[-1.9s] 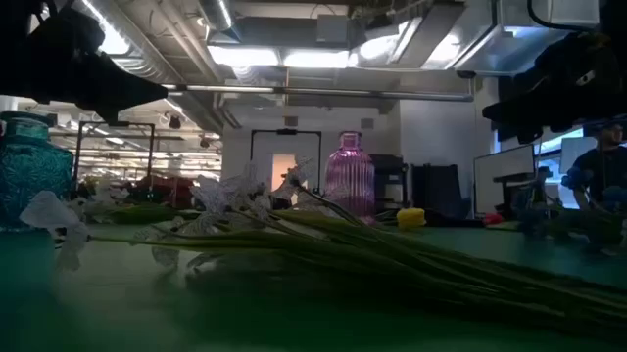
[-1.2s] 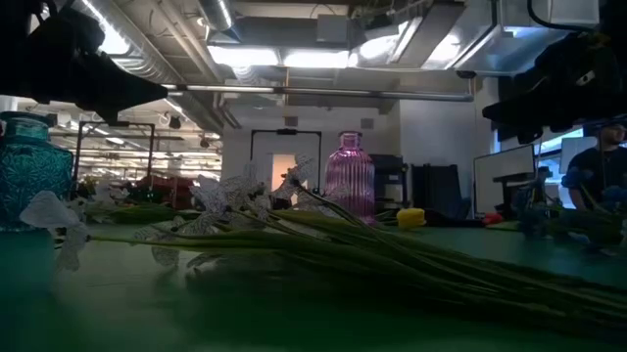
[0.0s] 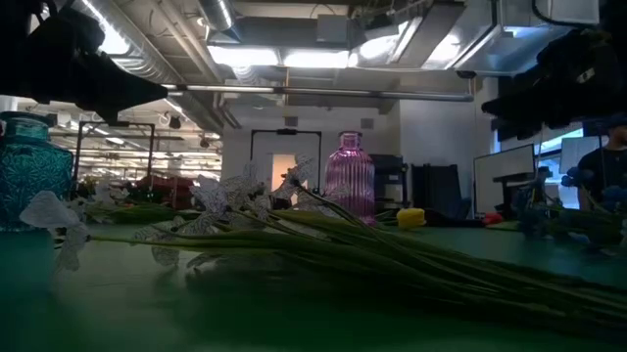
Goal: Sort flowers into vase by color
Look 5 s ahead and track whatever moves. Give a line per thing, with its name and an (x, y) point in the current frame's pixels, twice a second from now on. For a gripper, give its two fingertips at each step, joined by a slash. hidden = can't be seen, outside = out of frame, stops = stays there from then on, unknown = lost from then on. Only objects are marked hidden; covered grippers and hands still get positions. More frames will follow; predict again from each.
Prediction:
blue flower bunch: (602, 215) (602, 215) (602, 215) (602, 215) (602, 215) (563, 176) (472, 112) (318, 24) (319, 31) (335, 52) (347, 74)
robot's right gripper: (484, 99)/(484, 100) (486, 66)/(485, 66) outside outside outside outside (365, 40)/(369, 44) outside (303, 6)/(305, 7) (311, 39)/(324, 48) (397, 28)/(409, 48)

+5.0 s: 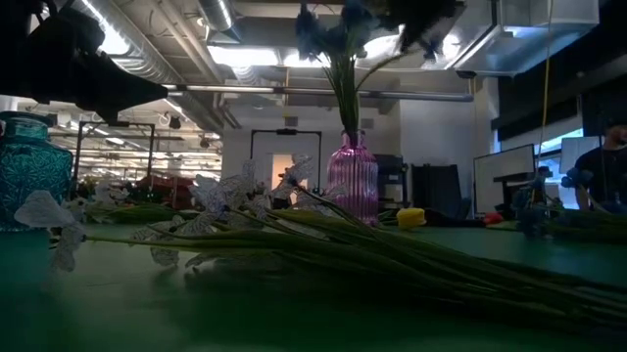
red tulip: (519, 224) (519, 224) (519, 224) (519, 224) (506, 224) (417, 94) hidden hidden (338, 49) (340, 53) (341, 55)
blue flower bunch: (563, 217) (563, 217) (563, 217) (563, 217) (563, 217) (539, 217) stops
robot's left gripper: (165, 91)/(165, 91) (165, 91)/(165, 91) (165, 91)/(165, 91) (165, 91)/(165, 91) (165, 91)/(165, 91) (165, 91)/(165, 91) (165, 91)/(165, 91) (165, 91)/(165, 91) (165, 91)/(165, 91) (165, 80)/(165, 79) (161, 36)/(161, 35)
robot's right gripper: (397, 28)/(409, 48) (467, 44)/(486, 53) (472, 169)/(492, 166) (514, 223)/(532, 218) (512, 218)/(514, 218) (403, 67)/(403, 67) outside outside (327, 22)/(333, 27) outside/(379, 6) outside

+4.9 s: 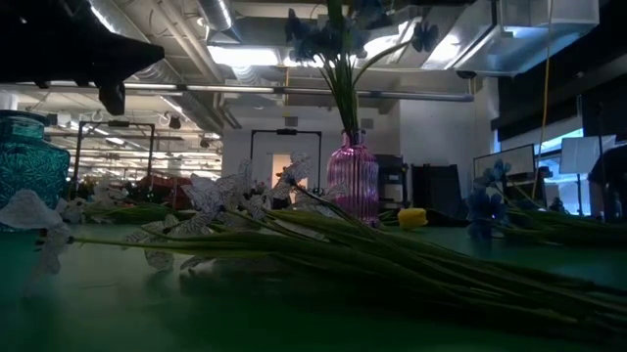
robot's left gripper: (161, 51)/(161, 51) (207, 85)/(207, 85) (216, 166)/(224, 164) (163, 205)/(180, 203) (161, 191)/(177, 190) (166, 196)/(182, 194) (177, 181)/(190, 182) (159, 196)/(164, 200) (150, 212)/(152, 217) stops
robot's right gripper: outside outside outside/(483, 15) (498, 3)/(487, 22) (496, 8)/(487, 25) (500, 25)/(491, 40) (502, 23)/(492, 41) (498, 16)/(490, 38) stops

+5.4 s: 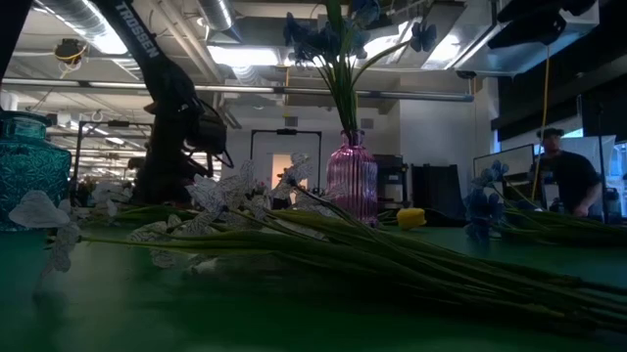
red tulip: (186, 209) (193, 142) (213, 56) (246, 31) (277, 57) (289, 74) (306, 61) (313, 49) (312, 37) hidden (397, 34)
robot's left gripper: (147, 218)/(147, 218) (175, 148)/(175, 148) (236, 40)/(236, 40) (262, 28)/(262, 28) (270, 81)/(270, 81) (272, 60)/(272, 60) (295, 58)/(295, 58) (300, 58)/(300, 57) outside outside (245, 18)/(233, 4)
robot's right gripper: (499, 12)/(491, 40) outside/(487, 11) outside outside (331, 34)/(329, 11) (301, 53)/(291, 22) (316, 70)/(300, 45) (305, 58)/(302, 51) (320, 2)/(320, 1) outside outside

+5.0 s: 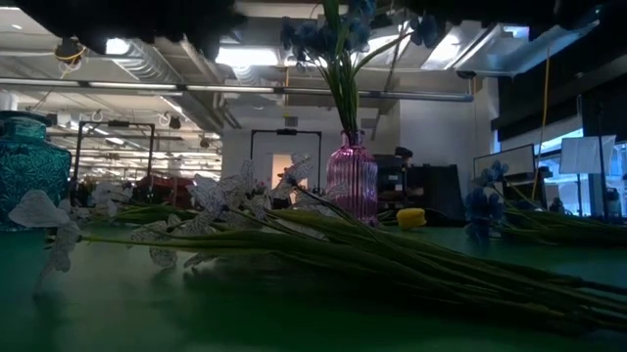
red tulip: (397, 34) (387, 42) (378, 51) (373, 63) (374, 69) stops
blue flower bunch: (537, 217) (537, 217) (537, 217) (537, 217) (537, 217) (537, 217) (537, 217) (537, 217) (537, 217) (523, 215) hidden
robot's left gripper: (245, 18)/(233, 4) (267, 81)/(258, 71) (294, 124)/(289, 116) (301, 140)/(298, 135) (266, 111)/(264, 108) (269, 98)/(271, 87) (273, 125)/(276, 111) (275, 136)/(279, 119) (275, 131)/(279, 113) (279, 123)/(285, 105) (312, 122)/(319, 109)
robot's right gripper: outside outside (368, 1)/(368, 1) (352, 43)/(351, 50) (395, 38)/(387, 53) (491, 96)/(484, 107) (607, 182)/(594, 184) (582, 219)/(575, 215) (591, 248)/(578, 239) (522, 206)/(521, 206) outside

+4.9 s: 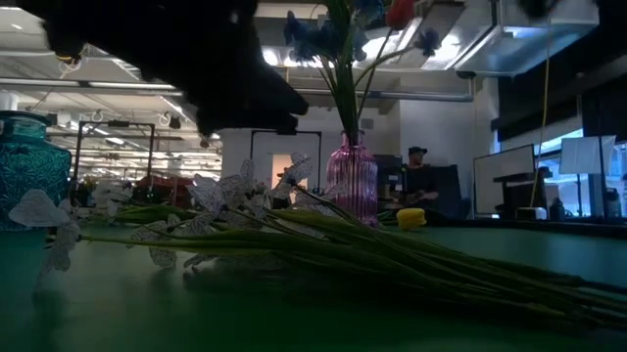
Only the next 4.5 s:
blue flower bunch: (342, 76) (342, 76) (340, 77) (342, 82) (351, 89) (353, 94) stops
red tulip: (341, 55) (341, 55) (340, 56) (344, 60) (354, 66) (359, 70) stops
blue flower bunch: hidden hidden (379, 30) (365, 47) (356, 60) (354, 65) stops
white flower bunch: (139, 210) (139, 210) (139, 210) (139, 210) (139, 210) (139, 210) (138, 210) (139, 197) (161, 138) (198, 111)
robot's left gripper: (297, 123)/(306, 109) (324, 166)/(329, 160) (302, 160)/(305, 155) (319, 140)/(320, 135) (295, 135)/(293, 130) (186, 161)/(187, 159) (179, 210)/(178, 214) (176, 197)/(176, 198) (192, 129)/(192, 129) (220, 103)/(219, 104)
robot's right gripper: outside outside outside (360, 8)/(360, 9) (351, 69)/(353, 71) (353, 60)/(361, 68) (364, 37)/(369, 48) outside/(403, 2) outside (358, 65)/(367, 128)

